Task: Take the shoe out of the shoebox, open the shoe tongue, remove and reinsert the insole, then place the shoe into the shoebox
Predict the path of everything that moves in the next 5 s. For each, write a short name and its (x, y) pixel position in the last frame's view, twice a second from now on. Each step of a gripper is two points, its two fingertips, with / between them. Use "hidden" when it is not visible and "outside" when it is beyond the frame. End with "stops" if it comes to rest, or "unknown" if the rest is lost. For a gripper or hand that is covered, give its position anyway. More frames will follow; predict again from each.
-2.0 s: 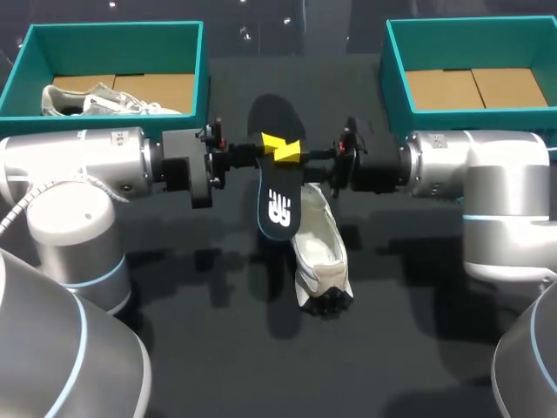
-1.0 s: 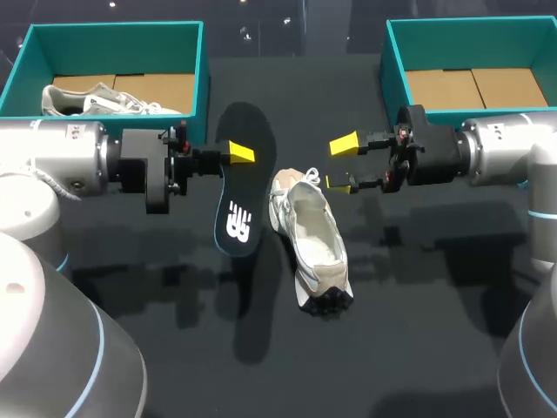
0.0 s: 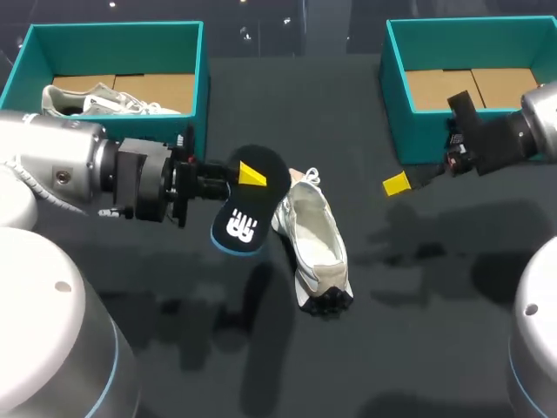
black insole with blue edge: (253, 199) (269, 227) (281, 245) (283, 247) (284, 251) (292, 259) (305, 257) (314, 254) (315, 253) stops
robot's left gripper: (265, 186)/(264, 189) (279, 221)/(278, 225) (289, 238)/(288, 241) (291, 240)/(290, 244) (291, 262)/(290, 266) (300, 266)/(299, 270) (315, 259)/(315, 262) (319, 254)/(319, 258) stops
robot's right gripper: (385, 190)/(394, 188) (390, 231)/(402, 205) (383, 243)/(396, 214) (383, 243)/(395, 212) (385, 269)/(389, 224) (383, 274)/(386, 231) (369, 274)/(369, 231) (360, 277)/(359, 234) (357, 280)/(355, 237) (355, 276)/(352, 234) (356, 275)/(352, 235)

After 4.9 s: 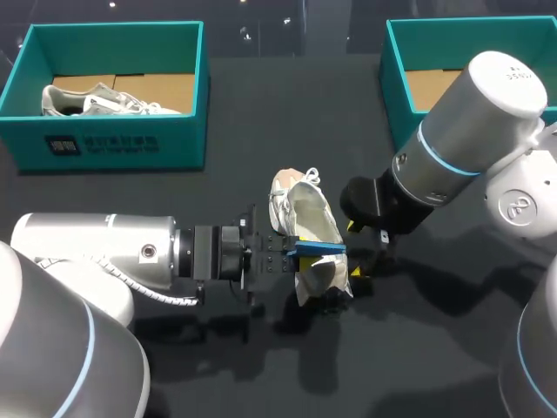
black insole with blue edge: (317, 250) (319, 250) (321, 254) (327, 255) (334, 259) (334, 256) (333, 253) (332, 250) (330, 247) stops
robot's left gripper: (322, 255)/(322, 258) (324, 255)/(324, 258) (329, 255)/(329, 258) (334, 255)/(334, 258) (339, 260)/(339, 263) (340, 256)/(340, 259) (340, 251)/(340, 254) (338, 249)/(338, 252) (336, 246)/(336, 249) stops

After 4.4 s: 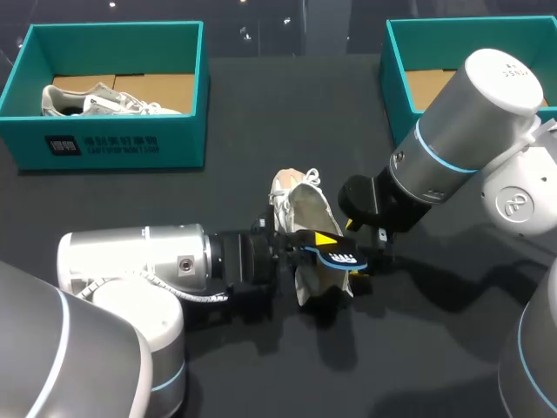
robot's left gripper: (335, 245)/(335, 248) (333, 244)/(333, 247) (331, 243)/(331, 246) (327, 240)/(327, 243) (326, 239)/(326, 241) (326, 237)/(326, 239) (327, 233)/(327, 241) (330, 231)/(330, 245) (332, 232)/(332, 246) (337, 235)/(337, 249) (335, 242)/(335, 245)

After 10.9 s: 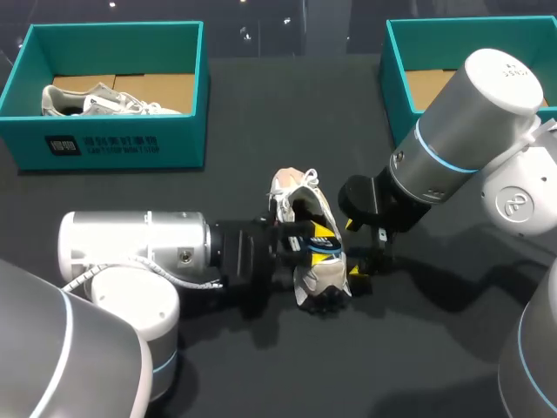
robot's left gripper: (333, 238)/(331, 252) (329, 250)/(329, 253) (329, 243)/(329, 246) (332, 239)/(330, 255) (327, 241)/(323, 258) (325, 242)/(320, 259) (311, 240)/(304, 257) (292, 234)/(283, 250) (264, 229)/(253, 243) (228, 215)/(220, 222) (210, 202)/(210, 203)
robot's right gripper: (355, 275)/(351, 234) (355, 275)/(351, 234) (355, 275)/(351, 234) (355, 275)/(351, 234) (355, 275)/(351, 234) (355, 275)/(351, 234) (355, 275)/(351, 234) (374, 271)/(369, 232) (402, 269)/(395, 230) (414, 271)/(408, 231) (423, 274)/(416, 236)

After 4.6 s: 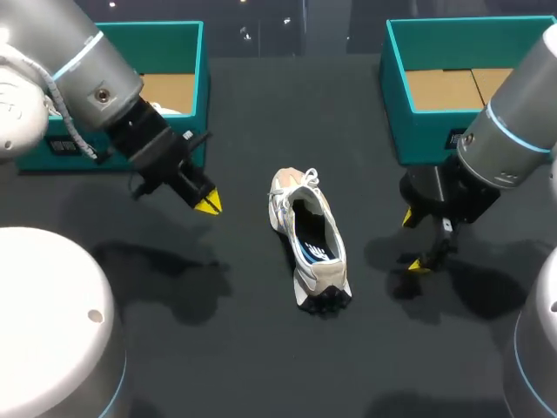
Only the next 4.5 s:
robot's left gripper: (220, 211)/(217, 214) (212, 199)/(212, 199) (215, 195)/(215, 196) (245, 192)/(244, 192) (280, 199)/(279, 199) (287, 203)/(287, 203) (296, 230)/(296, 230) (301, 247)/(301, 247) (303, 256)/(302, 256) (309, 254)/(309, 254)
robot's right gripper: (414, 271)/(408, 231) (433, 271)/(427, 233) (469, 260)/(463, 222) stops

